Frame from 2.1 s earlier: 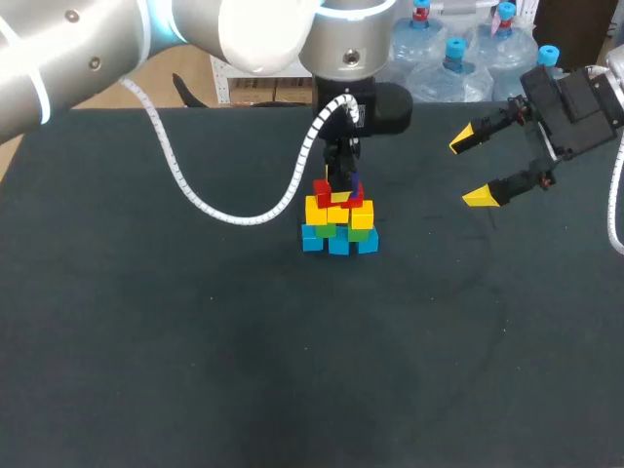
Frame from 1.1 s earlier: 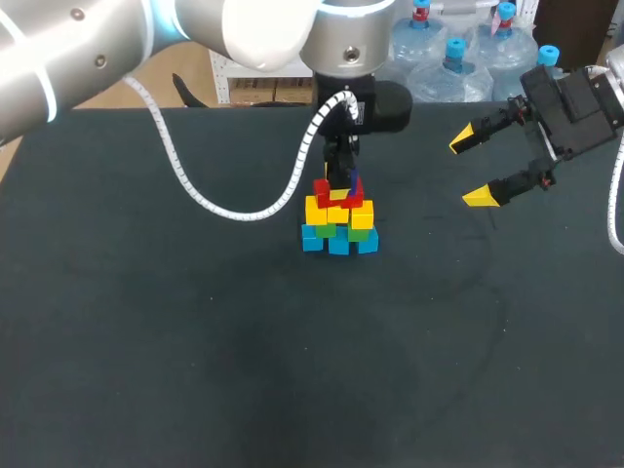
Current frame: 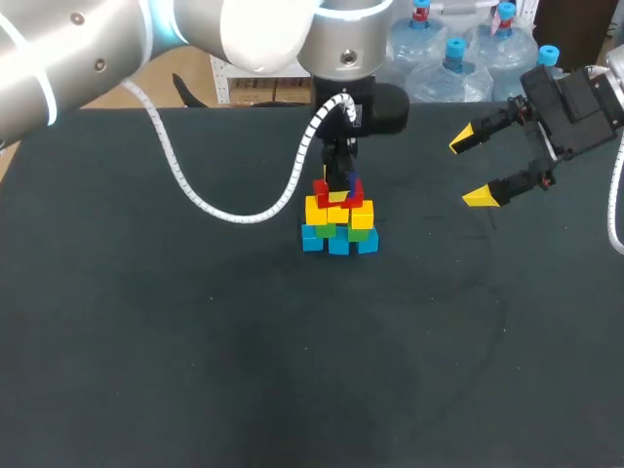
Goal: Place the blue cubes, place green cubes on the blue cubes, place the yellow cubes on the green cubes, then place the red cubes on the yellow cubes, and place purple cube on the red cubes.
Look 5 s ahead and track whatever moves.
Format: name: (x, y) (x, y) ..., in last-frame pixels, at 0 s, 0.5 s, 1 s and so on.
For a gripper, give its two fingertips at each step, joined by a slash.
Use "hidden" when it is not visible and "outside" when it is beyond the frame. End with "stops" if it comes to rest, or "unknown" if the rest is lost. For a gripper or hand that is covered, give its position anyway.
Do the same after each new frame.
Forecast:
robot's left gripper: (333, 182)/(336, 197) (332, 181)/(335, 196) (332, 179)/(335, 194) (331, 179)/(334, 194) (330, 179)/(333, 194) (330, 165)/(337, 203) (346, 140)/(346, 188) (316, 146)/(315, 198) (298, 152)/(296, 209) (271, 157)/(273, 215) (251, 157)/(254, 214)

